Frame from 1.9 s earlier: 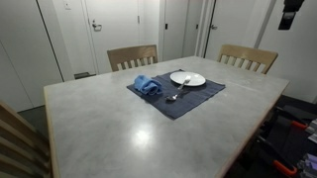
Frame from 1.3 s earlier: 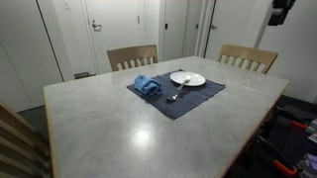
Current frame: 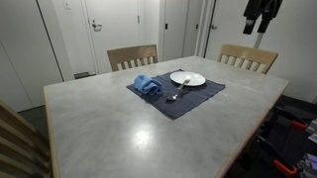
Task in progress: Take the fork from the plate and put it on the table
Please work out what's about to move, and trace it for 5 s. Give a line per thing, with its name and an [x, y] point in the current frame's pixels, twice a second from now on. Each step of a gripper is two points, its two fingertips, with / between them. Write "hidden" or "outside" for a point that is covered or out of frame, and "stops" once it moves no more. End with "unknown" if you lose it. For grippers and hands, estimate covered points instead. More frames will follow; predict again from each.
gripper: [260, 32]/[248, 33] [252, 33]/[233, 34] [227, 45]/[204, 44] [206, 58]/[185, 54] [196, 68]/[177, 63] [195, 78]/[176, 73] [194, 81]/[176, 76] [195, 81]/[177, 76] [194, 84]/[175, 80] [196, 87]/[178, 83] [196, 88]/[178, 84]

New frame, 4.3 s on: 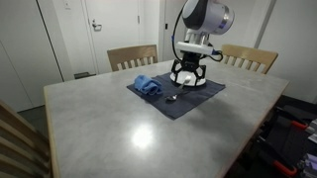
gripper: [195, 87]/[177, 82] [196, 88]/[178, 84] [196, 90]/[179, 86] [193, 91]/[180, 88] [188, 91]/[184, 90] [187, 91]/[184, 90] [186, 90]/[183, 89] [181, 87]/[178, 86] [178, 90]/[175, 89] [177, 93]/[174, 92] [177, 93]/[174, 93]

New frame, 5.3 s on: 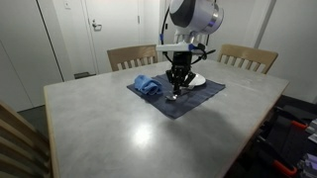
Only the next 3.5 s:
silver fork: [184, 89] [188, 92] [187, 95] stops
gripper: [178, 95]/[176, 95] [182, 99]/[179, 98] [180, 103]/[177, 102] [179, 104]/[176, 102] [181, 104]/[176, 102] [187, 106]/[174, 100] [191, 104]/[174, 97] [192, 97]/[175, 92]

